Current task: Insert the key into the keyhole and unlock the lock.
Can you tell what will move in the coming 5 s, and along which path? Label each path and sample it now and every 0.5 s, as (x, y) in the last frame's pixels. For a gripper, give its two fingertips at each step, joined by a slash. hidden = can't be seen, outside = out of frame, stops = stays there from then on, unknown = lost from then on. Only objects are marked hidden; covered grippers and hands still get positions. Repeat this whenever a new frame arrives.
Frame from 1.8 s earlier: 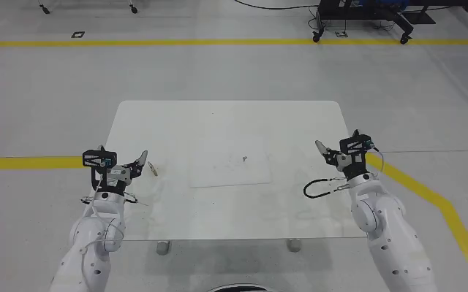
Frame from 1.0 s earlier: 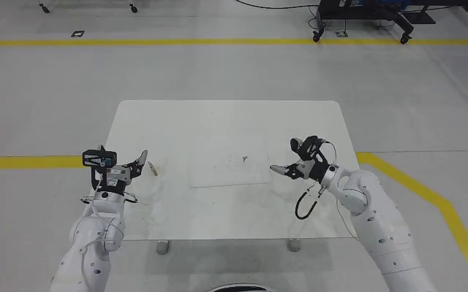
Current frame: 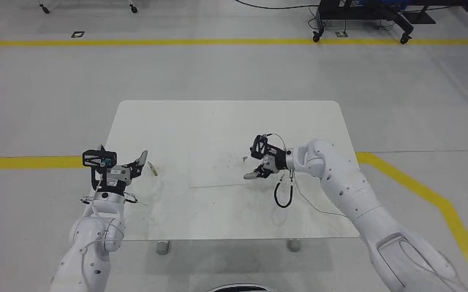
small metal key: (245, 159) (245, 159) (244, 159) (251, 157) (255, 146) (257, 138) (246, 141) (227, 134) (220, 137) (218, 140) (217, 140)
white foam pad: (230, 161) (230, 161) (230, 161) (235, 159) (237, 163) (238, 167) stops
robot's left gripper: (102, 147)/(150, 152) (102, 147)/(150, 152) (102, 147)/(150, 152) (102, 147)/(150, 152) (102, 147)/(150, 152) (102, 147)/(150, 152) (146, 144)/(176, 161) (193, 143)/(191, 160) (212, 140)/(212, 146) (214, 140)/(215, 143) (214, 141)/(214, 141)
robot's right gripper: (245, 180)/(253, 150) (242, 169)/(246, 155) (243, 163)/(244, 157) (250, 156)/(250, 156) (259, 155)/(259, 155) (260, 133)/(260, 133) (245, 141)/(245, 141) (231, 130)/(231, 130) (222, 133)/(222, 133) (218, 138)/(218, 138) (216, 140)/(216, 140)

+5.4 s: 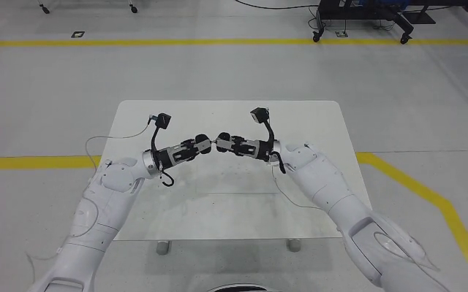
small metal key: (214, 142) (214, 149) (211, 149) (212, 150) (213, 151) (213, 151) (213, 152) (212, 153) (215, 146) (219, 142) (219, 142)
robot's left gripper: (211, 140)/(211, 141) (210, 148)/(211, 148) (209, 147)/(209, 147) (209, 148)/(209, 148) (208, 149)/(208, 149) (207, 150)/(207, 150) (207, 152)/(207, 152) (207, 151)/(207, 151) (169, 143)/(180, 154) (134, 163)/(166, 170) (141, 167)/(164, 165)
robot's right gripper: (216, 142)/(216, 141) (215, 149)/(215, 145) (212, 154)/(212, 151) (212, 154)/(212, 154) (212, 156)/(212, 154) (213, 156)/(213, 153) (214, 154)/(214, 152) (213, 155)/(213, 155) (220, 145)/(220, 145) stops

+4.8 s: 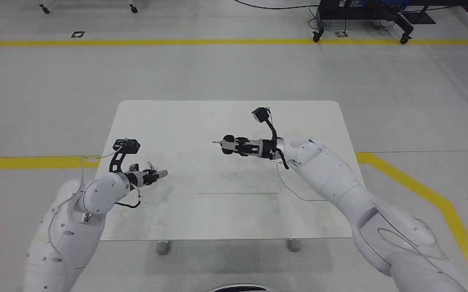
small metal key: (219, 142) (219, 142) (219, 142) (219, 142) (219, 142) (219, 142) (219, 142) (219, 141) (220, 137) (222, 139) (228, 133)
brass padlock: (153, 169) (153, 169) (154, 167) (158, 165) (159, 168) (161, 163) (173, 150) (182, 148) (191, 142) (202, 136) (210, 130)
robot's left gripper: (138, 171)/(169, 172) (149, 166)/(160, 165) (153, 164)/(153, 164) (156, 163)/(160, 163) (155, 163)/(163, 164) (160, 159)/(161, 159) (172, 143)/(172, 143) (180, 145)/(180, 145) (189, 135)/(189, 135) (199, 128)/(198, 128) (206, 123)/(206, 122)
robot's right gripper: (220, 144)/(220, 144) (220, 144)/(220, 144) (220, 144)/(220, 144) (220, 144)/(220, 144) (220, 144)/(220, 144) (220, 144)/(220, 144) (220, 144)/(220, 144) (219, 145)/(219, 145) (223, 138)/(223, 138) (224, 141)/(224, 141) (229, 136)/(229, 136)

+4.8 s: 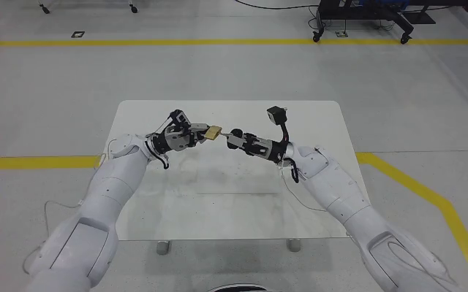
small metal key: (226, 135) (232, 130) (236, 126) (236, 126) (236, 126) (238, 124) (245, 114) (244, 109) (231, 113) (227, 116) (236, 114)
brass padlock: (210, 132) (211, 126) (211, 120) (211, 120) (211, 120) (214, 122) (217, 129) (220, 133) (221, 131) (217, 130) (212, 124)
robot's left gripper: (208, 126)/(208, 125) (204, 119)/(204, 118) (210, 115)/(210, 114) (210, 115)/(210, 114) (210, 115)/(210, 114) (211, 115)/(211, 115) (215, 128)/(215, 127) (219, 128)/(219, 127) (220, 126)/(220, 125) (219, 122)/(219, 121) (216, 117)/(216, 116)
robot's right gripper: (227, 137)/(227, 137) (238, 129)/(238, 129) (238, 129)/(238, 129) (238, 129)/(238, 129) (238, 129)/(238, 129) (238, 129)/(238, 129) (252, 127)/(252, 127) (240, 112)/(241, 112) (230, 117)/(230, 117) (228, 120)/(228, 120) (240, 114)/(240, 114)

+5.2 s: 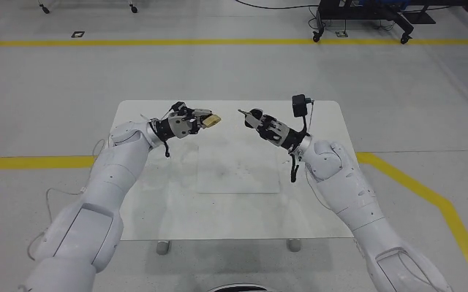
small metal key: (244, 112) (243, 112) (241, 127) (235, 134) (233, 134) (232, 134) (230, 137) (230, 136) (230, 133) (242, 134) (233, 142)
brass padlock: (209, 120) (218, 126) (221, 128) (222, 130) (222, 130) (222, 130) (222, 131) (222, 131) (222, 130) (222, 130) (222, 137)
robot's left gripper: (211, 111)/(211, 111) (219, 118)/(219, 117) (222, 121)/(222, 120) (222, 122)/(222, 122) (223, 122)/(223, 122) (223, 123)/(223, 122) (223, 123)/(223, 123) (223, 124)/(223, 123) (222, 122)/(221, 121) (223, 123)/(222, 122) (223, 129)/(223, 129)
robot's right gripper: (245, 116)/(245, 115) (245, 115)/(245, 115) (242, 129)/(242, 128) (238, 135)/(238, 135) (236, 136)/(236, 136) (235, 136)/(235, 135) (232, 139)/(232, 139) (233, 138)/(233, 137) (232, 135)/(232, 134) (243, 134)/(243, 134) (234, 143)/(234, 143)

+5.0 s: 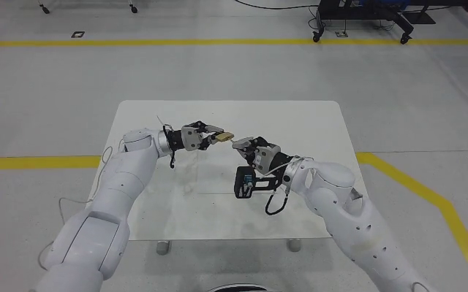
small metal key: (233, 142) (234, 141) (233, 143) (233, 143) (232, 142) (231, 142) (231, 142) (229, 141) (228, 139) (227, 136) (227, 133)
robot's right gripper: (234, 143)/(234, 143) (236, 142)/(236, 141) (234, 145)/(234, 144) (235, 143)/(235, 143) (234, 143)/(234, 142) (234, 143)/(234, 142) (234, 143)/(234, 142) (233, 142)/(233, 141) (231, 140)/(231, 140) (230, 156)/(235, 114) (231, 159)/(236, 111)

